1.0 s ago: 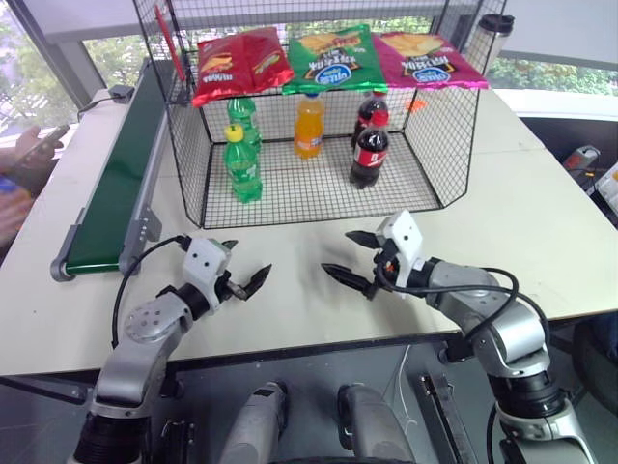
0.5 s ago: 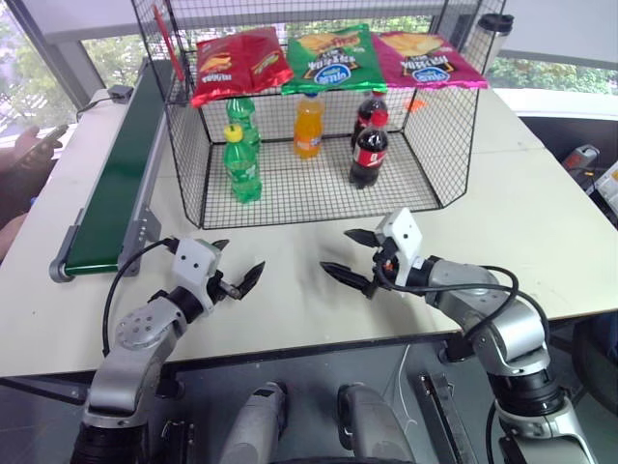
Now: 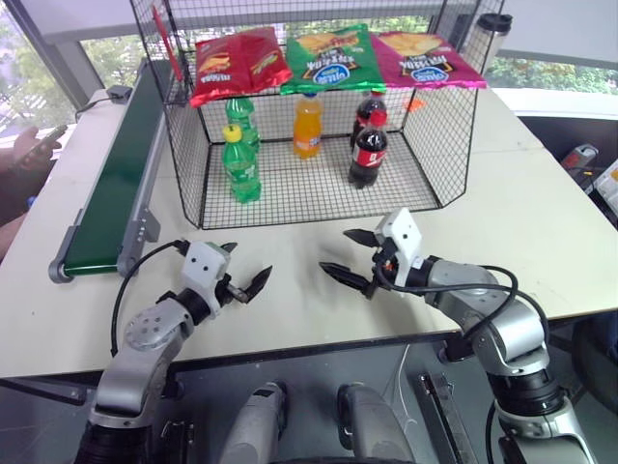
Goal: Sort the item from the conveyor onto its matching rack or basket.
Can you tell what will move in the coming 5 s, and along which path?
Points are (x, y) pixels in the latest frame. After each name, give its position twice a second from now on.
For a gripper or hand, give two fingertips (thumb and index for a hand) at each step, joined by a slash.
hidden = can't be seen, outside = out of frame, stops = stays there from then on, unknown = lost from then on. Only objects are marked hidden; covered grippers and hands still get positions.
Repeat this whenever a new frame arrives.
orange soda bottle with blue cap: hidden hidden (94, 63) (134, 69) (124, 91) (112, 119) (95, 153) (72, 194) (109, 215) (191, 217) (272, 218)
left gripper: (238, 243)/(273, 265) (238, 242)/(273, 264) (239, 241)/(274, 263) (238, 239)/(273, 261) (191, 235)/(231, 252) (83, 231)/(134, 232) (60, 230)/(112, 229) (64, 228)/(116, 227) (126, 229)/(167, 236) (206, 230)/(235, 248) (287, 230)/(303, 260)
right gripper: (342, 232)/(319, 263) (342, 232)/(319, 263) (342, 232)/(319, 263) (341, 232)/(317, 263) (332, 229)/(311, 265) (314, 223)/(298, 268) (312, 224)/(297, 271) (312, 225)/(297, 271) (313, 222)/(298, 267) (315, 217)/(298, 261) (317, 212)/(298, 255)
hand on the right: outside outside (81, 35)/(96, 40) (132, 32)/(142, 37) outside outside outside outside outside outside outside

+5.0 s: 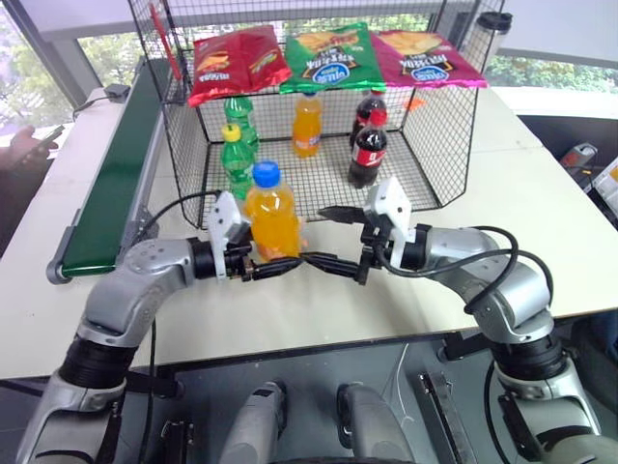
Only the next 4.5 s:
orange soda bottle with blue cap: (272, 218) (299, 226) (312, 231) (314, 220) (313, 196) (312, 173) (322, 166) (323, 166) stops
left gripper: (287, 230)/(303, 260) (310, 240)/(325, 270) (322, 241)/(337, 278) (308, 228)/(328, 270) (274, 214)/(303, 245) (240, 199)/(277, 220) (245, 205)/(283, 223) (251, 210)/(288, 229) (249, 219)/(285, 240) (244, 248)/(279, 270)
right gripper: (317, 212)/(298, 255) (311, 205)/(292, 248) (310, 204)/(291, 241) (311, 200)/(293, 225) (315, 180)/(295, 198) (319, 159)/(296, 171) (331, 151)/(300, 158) (332, 124)/(292, 137) (363, 139)/(333, 159) (344, 219)/(316, 246)

